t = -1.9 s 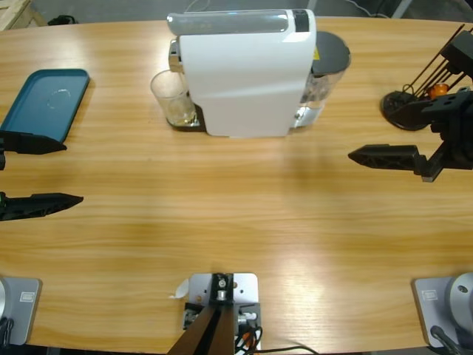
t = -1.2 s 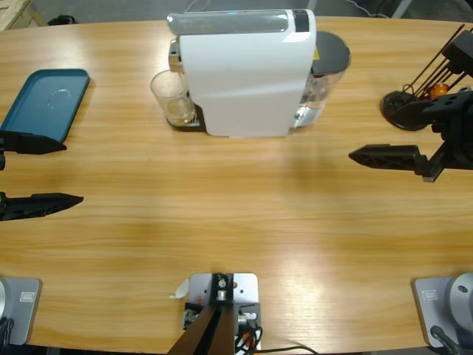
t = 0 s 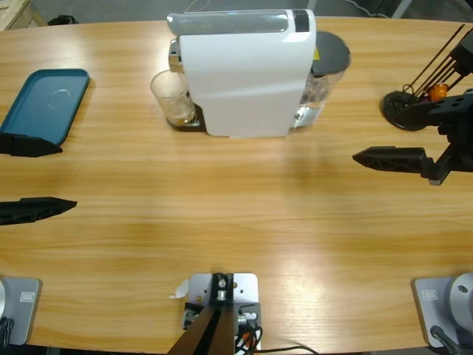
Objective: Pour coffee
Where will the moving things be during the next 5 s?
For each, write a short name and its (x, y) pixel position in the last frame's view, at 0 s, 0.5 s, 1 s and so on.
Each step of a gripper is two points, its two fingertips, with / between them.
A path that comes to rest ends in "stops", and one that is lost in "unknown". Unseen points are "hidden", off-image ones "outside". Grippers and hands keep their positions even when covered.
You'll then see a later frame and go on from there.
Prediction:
robot's left gripper: (34, 146)/(42, 203) (33, 147)/(42, 205) (35, 148)/(42, 207) (35, 148)/(42, 207) (35, 148)/(42, 207) (35, 148)/(42, 207) (35, 148)/(42, 207) (35, 148)/(42, 207) (63, 84)/(84, 135) (120, 65)/(133, 108) (147, 66)/(157, 105)
robot's right gripper: (374, 154)/(411, 115) (376, 153)/(413, 113) (376, 153)/(414, 113) (376, 153)/(414, 113) (375, 154)/(412, 114) (374, 154)/(412, 114) (374, 154)/(412, 114) (374, 154)/(412, 114) (369, 156)/(406, 117) (351, 165)/(388, 128) (348, 167)/(384, 131)

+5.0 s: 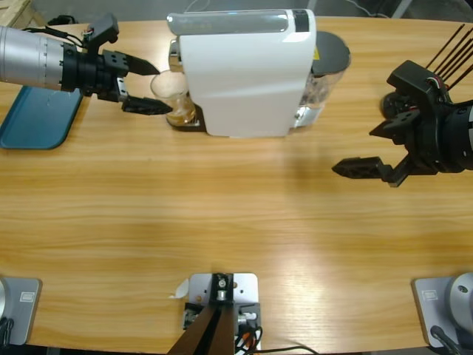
clear glass cup: (174, 98) (174, 98) (174, 98) (174, 98) (174, 98) (174, 98) (174, 98) (174, 98) (174, 98) (174, 98) (148, 96)
robot's left gripper: (147, 66)/(157, 105) (155, 64)/(165, 101) (155, 64)/(165, 100) (155, 63)/(165, 99) (154, 50)/(165, 87) (155, 56)/(167, 91) (160, 63)/(171, 98) (163, 69)/(173, 101) (169, 86)/(170, 88) (171, 88)/(171, 88) (154, 89)/(154, 89)
robot's right gripper: (348, 167)/(384, 131) (347, 172)/(382, 135) (345, 173)/(380, 136) (345, 173)/(380, 136) (343, 170)/(378, 134) (343, 174)/(377, 138) stops

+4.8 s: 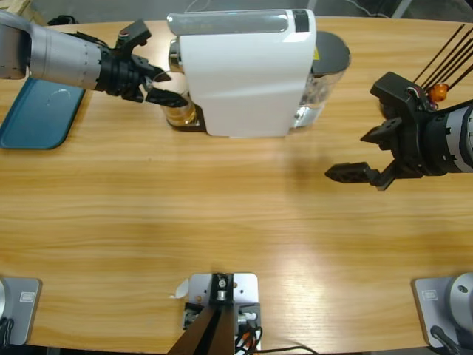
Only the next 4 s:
clear glass cup: (174, 98) (108, 93) (41, 88) (30, 89) (33, 93) stops
robot's left gripper: (169, 88)/(169, 88) (103, 80)/(103, 80) (9, 72)/(9, 72) (14, 82)/(14, 82) (2, 83)/(40, 86) outside/(26, 74) outside outside outside
robot's right gripper: (340, 173)/(374, 137) (339, 172)/(374, 137) (338, 171)/(373, 135) (326, 166)/(361, 132) (326, 167)/(360, 133) (340, 167)/(375, 131) (376, 158)/(415, 119) (397, 152)/(438, 111) (400, 153)/(441, 110)

